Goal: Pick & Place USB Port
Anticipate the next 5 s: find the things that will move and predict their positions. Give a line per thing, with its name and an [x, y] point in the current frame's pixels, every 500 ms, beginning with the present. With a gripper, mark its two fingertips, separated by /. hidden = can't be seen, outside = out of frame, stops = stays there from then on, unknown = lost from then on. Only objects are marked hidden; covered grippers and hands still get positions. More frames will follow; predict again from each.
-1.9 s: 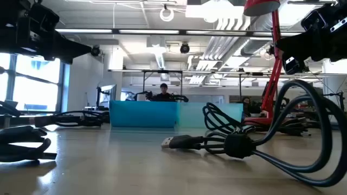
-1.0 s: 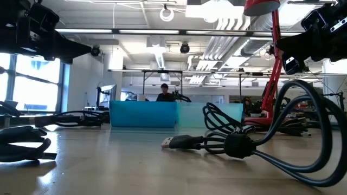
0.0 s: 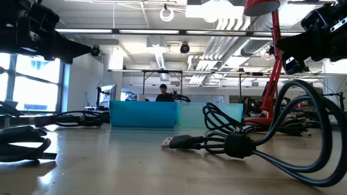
robot's left gripper: [90, 52]/[90, 52] [90, 52]/[90, 52] [90, 52]/[90, 52] [90, 52]/[90, 52] [90, 46]/[90, 46] [88, 48]/[88, 48] [84, 7]/[82, 5] [88, 5]/[85, 3] [88, 8]/[86, 5] [87, 15]/[84, 11] [87, 16]/[84, 13]
robot's right gripper: [276, 44]/[276, 44] [275, 45]/[275, 45] [277, 18]/[277, 18] [274, 21]/[274, 21] [271, 31]/[271, 31] [268, 35]/[267, 36] outside outside [273, 32]/[272, 36] [266, 58]/[263, 60] [267, 57]/[264, 61]

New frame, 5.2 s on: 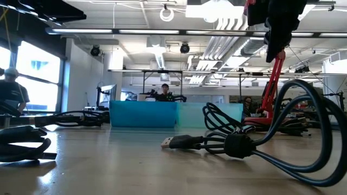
black bundled USB cable: [279, 127] [279, 127] [279, 127] [279, 127] [278, 127] [264, 104] [231, 46] [211, 5] hidden hidden [197, 15]
robot's left gripper: [87, 16]/[84, 14] [87, 17]/[84, 14] [87, 17]/[84, 14] [86, 19]/[84, 17] [86, 20]/[84, 18] [86, 21]/[84, 17] [100, 2]/outside outside outside outside outside
robot's right gripper: [271, 56]/[269, 62] [275, 81]/[275, 89] [279, 104]/[278, 111] [285, 128]/[282, 131] [284, 135]/[283, 136] [272, 119]/[271, 119] [230, 43]/[230, 44] [209, 1]/[209, 3] outside outside [194, 11]/[194, 12]

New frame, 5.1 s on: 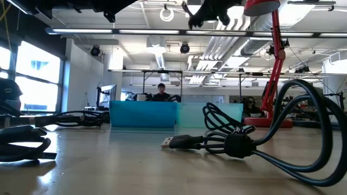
black bundled USB cable: [197, 15] [195, 55] hidden hidden hidden hidden hidden hidden hidden hidden hidden
robot's left gripper: outside [138, 3]/outside [138, 4]/outside [137, 8]/[135, 2] [134, 9]/[130, 3] [97, 23]/[91, 18] [97, 25]/[91, 20] [98, 41]/[92, 36] [98, 50]/[91, 46] [91, 53]/[83, 49] [91, 53]/[83, 49]
robot's right gripper: [193, 19]/[193, 20] [194, 58]/[195, 58] [197, 85]/[198, 85] [200, 88]/[203, 89] [192, 82]/[196, 84] [171, 32]/[170, 45] outside/[221, 17] [229, 78]/[225, 86] [216, 100]/[212, 99] [213, 101]/[208, 99] [216, 111]/[209, 108]

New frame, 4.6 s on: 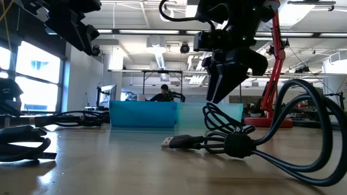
black coiled USB cable: [227, 120] [228, 121] [212, 98] [193, 70] [171, 29] [168, 21] [168, 21] [164, 30] [136, 68] [143, 75] [150, 91]
robot's left gripper: [91, 53]/[83, 49] [91, 53]/[83, 49] [95, 51]/[88, 46] [125, 23]/[120, 17] [144, 13]/[143, 4] [159, 16]/[158, 6] [162, 14]/[162, 13] [160, 21]/[160, 21] [133, 61]/[133, 61] [141, 69]/[141, 69] [148, 84]/[148, 84]
robot's right gripper: [215, 101]/[209, 99] [217, 116]/[210, 112] [212, 107]/[212, 107] [192, 67]/[192, 67] [177, 21]/[177, 21] [175, 17]/[175, 17] [174, 17]/[174, 17] [177, 11]/[178, 9] outside outside outside

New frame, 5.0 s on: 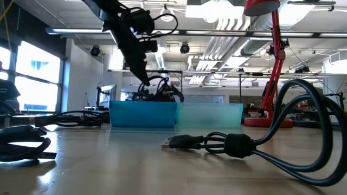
robot's left gripper: [148, 84]/[148, 84] [143, 90]/[143, 90] [142, 90]/[142, 91] [141, 90]/[141, 91] [152, 78]/[150, 73] [159, 46]/[152, 34] [155, 49]/[146, 36] [146, 48]/[136, 34] [118, 40]/[99, 23] [109, 43]/[89, 25] [109, 46]/[89, 31]

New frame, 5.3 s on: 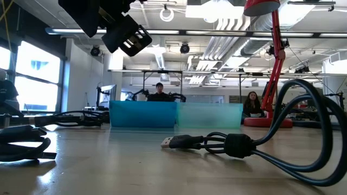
robot's left gripper: [111, 48]/[91, 33] [116, 58]/[98, 46] [117, 62]/[100, 52] [116, 66]/[99, 58] [117, 69]/[100, 62] [116, 70]/[99, 63] [87, 93]/[68, 87] [89, 96]/[70, 89] [93, 95]/[74, 88] [100, 91]/[82, 84] [138, 51]/[121, 39]

